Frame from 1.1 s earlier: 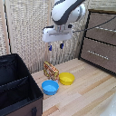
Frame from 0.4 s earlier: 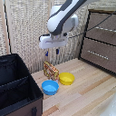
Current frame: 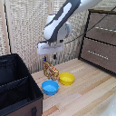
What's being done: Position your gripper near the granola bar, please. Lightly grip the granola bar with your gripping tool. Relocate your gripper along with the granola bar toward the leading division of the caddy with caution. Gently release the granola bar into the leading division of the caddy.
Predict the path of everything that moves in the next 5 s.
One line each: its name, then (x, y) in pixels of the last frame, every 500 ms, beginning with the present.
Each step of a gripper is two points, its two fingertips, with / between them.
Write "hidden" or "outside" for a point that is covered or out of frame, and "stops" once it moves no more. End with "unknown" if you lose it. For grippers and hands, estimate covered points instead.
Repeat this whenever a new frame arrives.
yellow granola bar box: (51, 72) (51, 72) (51, 72) (52, 71) (53, 63) (53, 52) (54, 44) (55, 36) (51, 34) (41, 39) (35, 43)
gripper: (55, 58)/(46, 60) (56, 66)/(47, 68) (57, 70)/(49, 72) (54, 69)/(52, 70) (54, 60)/(51, 61) (55, 47)/(52, 47) (58, 32)/(55, 32) (60, 25)/(57, 24) (53, 31)/(50, 31) (45, 36)/(41, 35) (38, 39)/(35, 39)

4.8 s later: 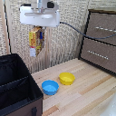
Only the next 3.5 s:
yellow granola bar box: (37, 41) (31, 46) (24, 52) (16, 59) (10, 67) (7, 75) (8, 83) (14, 89)
gripper: (41, 37)/(37, 37) (35, 42)/(32, 42) (29, 47)/(25, 46) (21, 53)/(18, 52) (12, 61)/(10, 59) (9, 68)/(7, 67) (9, 76)/(7, 75) (16, 82)/(14, 81)

